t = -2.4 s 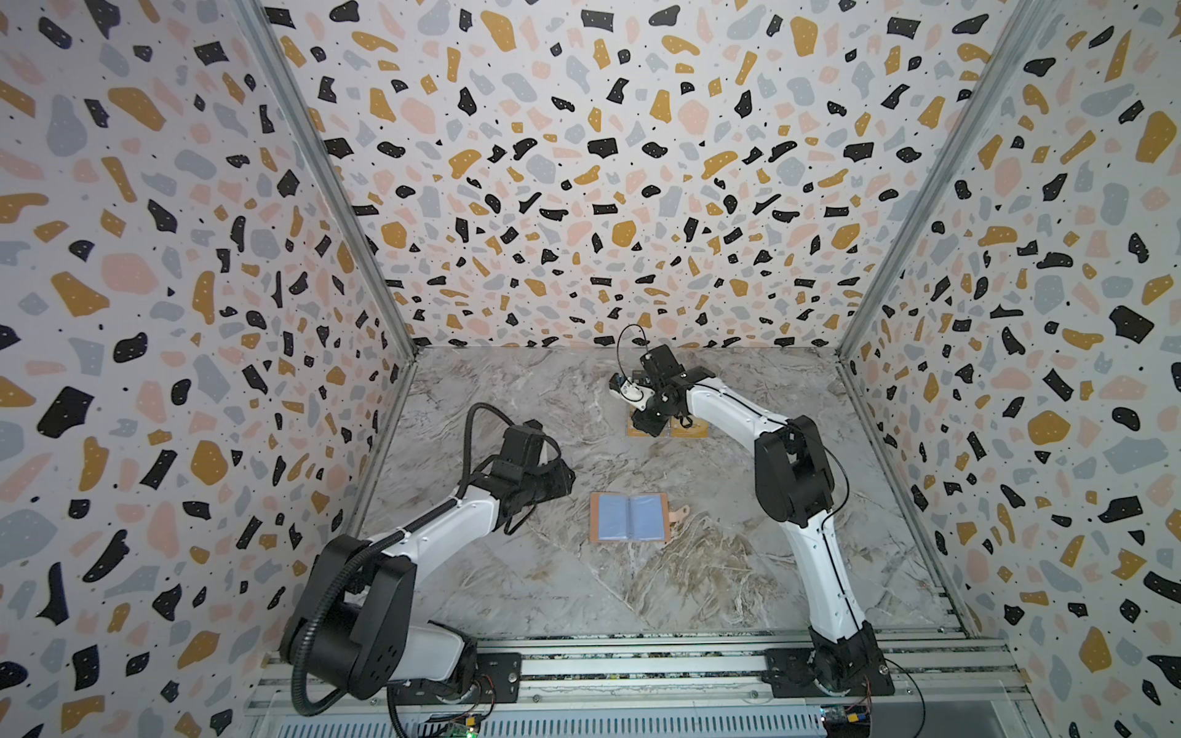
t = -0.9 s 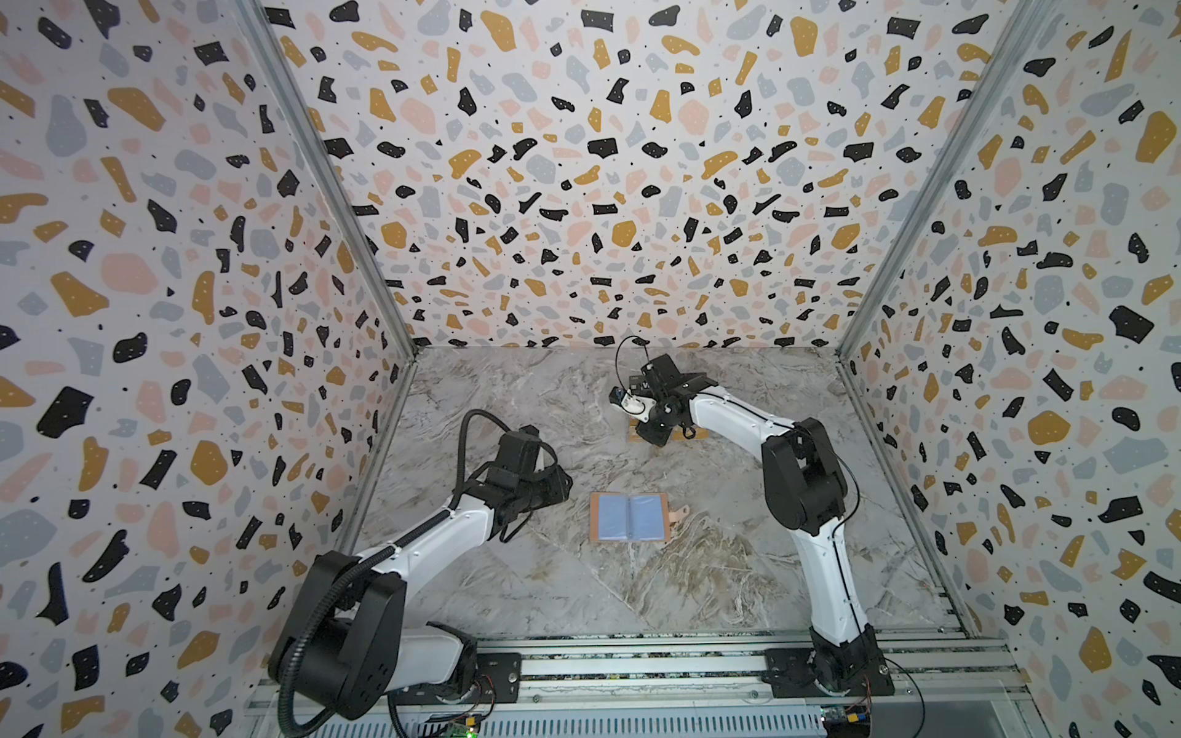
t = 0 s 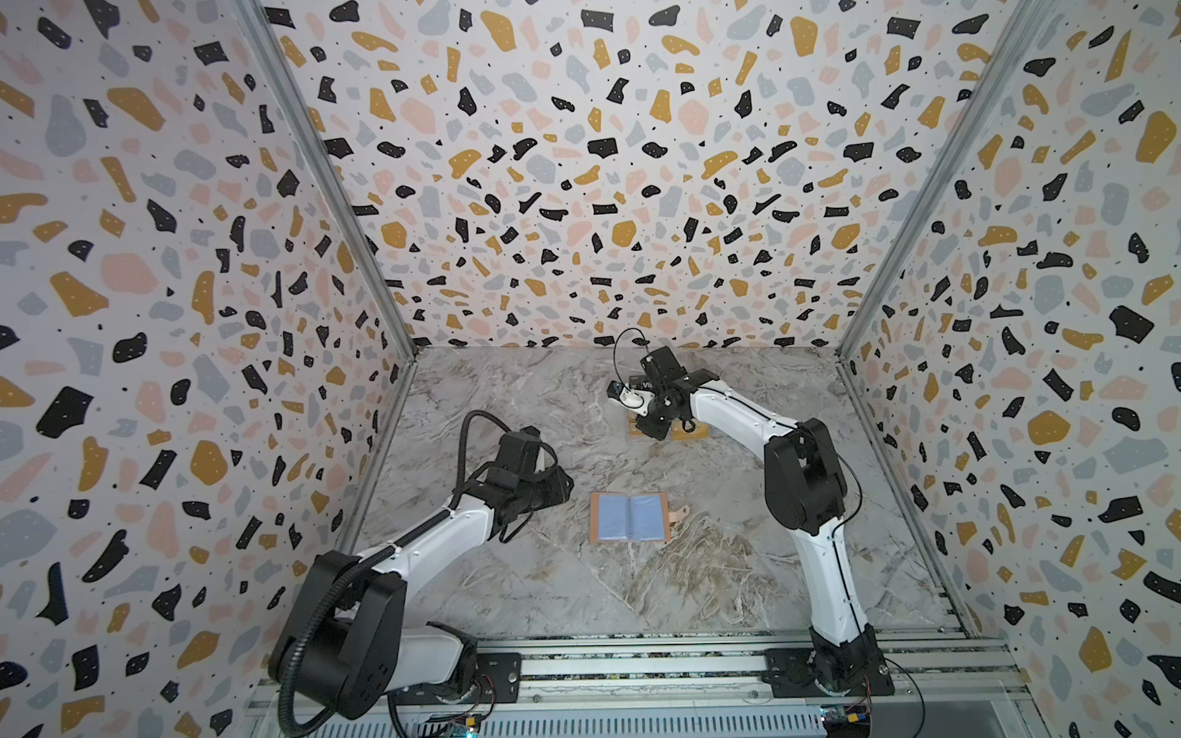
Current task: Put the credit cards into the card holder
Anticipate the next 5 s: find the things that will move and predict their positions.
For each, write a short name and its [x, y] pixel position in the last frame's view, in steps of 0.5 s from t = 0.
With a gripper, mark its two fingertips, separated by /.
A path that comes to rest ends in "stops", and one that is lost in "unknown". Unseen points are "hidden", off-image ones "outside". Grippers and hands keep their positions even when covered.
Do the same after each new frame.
gold credit card: [648, 432] [648, 432] [648, 432] hidden hidden hidden hidden hidden [644, 514] stops
robot's left gripper: [557, 487]/[571, 483] [556, 492]/[570, 488] [555, 493]/[570, 489] [555, 494]/[570, 489] [555, 494]/[569, 489] [555, 491]/[570, 486] [558, 479]/[571, 476] [569, 492]/[581, 491] [600, 514]/[603, 514] [608, 513]/[608, 513] [611, 510]/[611, 510]
robot's right gripper: [639, 426]/[641, 421] [639, 430]/[641, 423] [641, 436]/[645, 428] [642, 434]/[644, 430] [643, 432]/[643, 430] [642, 425]/[643, 424] [634, 415]/[635, 415] [631, 476]/[631, 476] [643, 516]/[643, 516] stops

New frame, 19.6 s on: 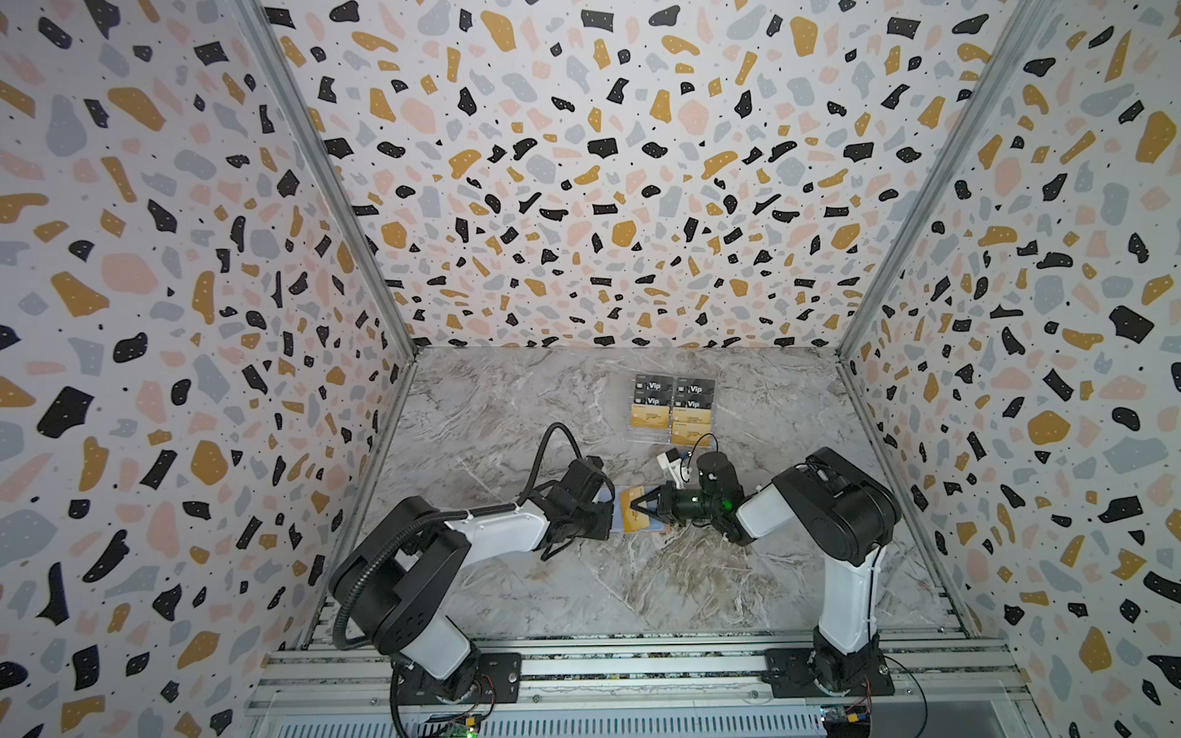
robot's right gripper: [632, 505]/[632, 506] [632, 508]/[632, 508] [632, 507]/[633, 507] [632, 504]/[632, 504] [632, 503]/[632, 504] [629, 503]/[629, 503] [624, 501]/[629, 505] [609, 495]/[626, 500] [612, 495]/[632, 498] stops

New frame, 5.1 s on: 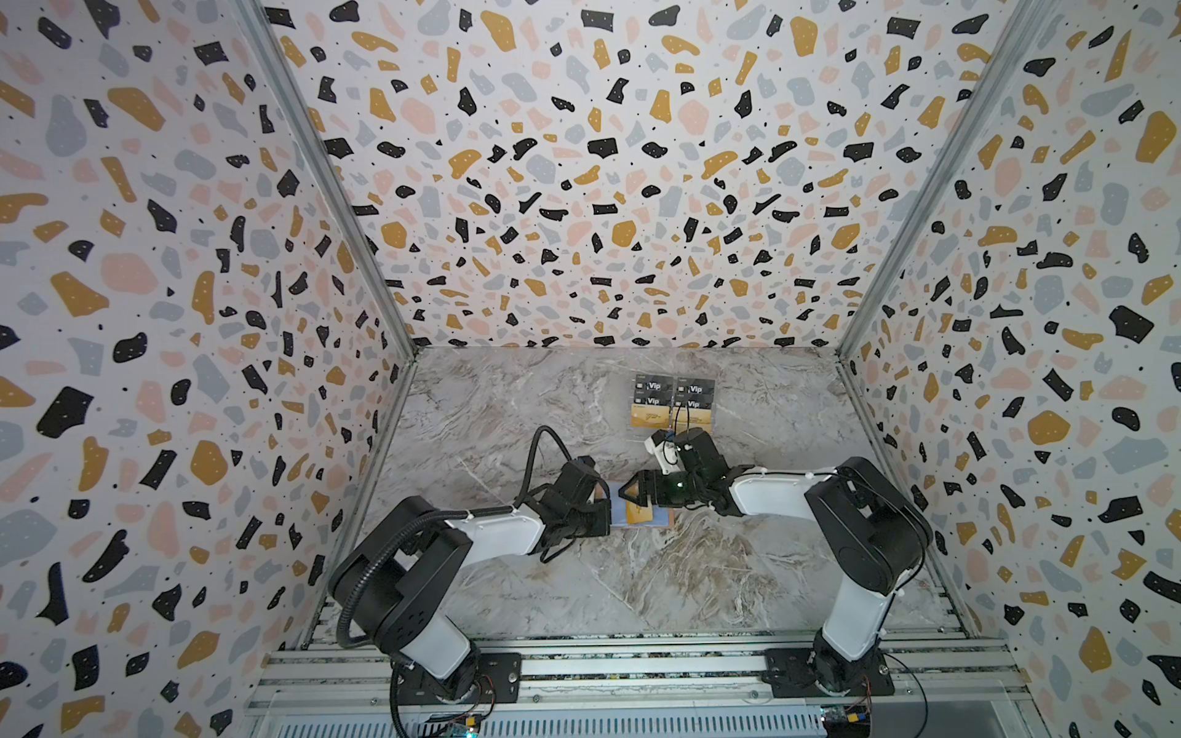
gold credit card: [638, 507] [638, 507] [637, 507] [626, 511] [619, 512] [612, 512] [604, 514] stops
robot's left gripper: [607, 519]/[607, 519] [608, 520]/[608, 520] [609, 520]/[609, 520] [608, 522]/[608, 522] [583, 503]/[592, 500] [589, 513]/[589, 513] [589, 516]/[589, 516] [565, 516]/[580, 511] [576, 515]/[578, 515] stops
robot's right gripper: [620, 493]/[643, 495] [625, 495]/[652, 496] [621, 500]/[649, 503] [613, 500]/[639, 508] [606, 503]/[632, 510] [597, 503]/[624, 509] [585, 509]/[613, 513] stops

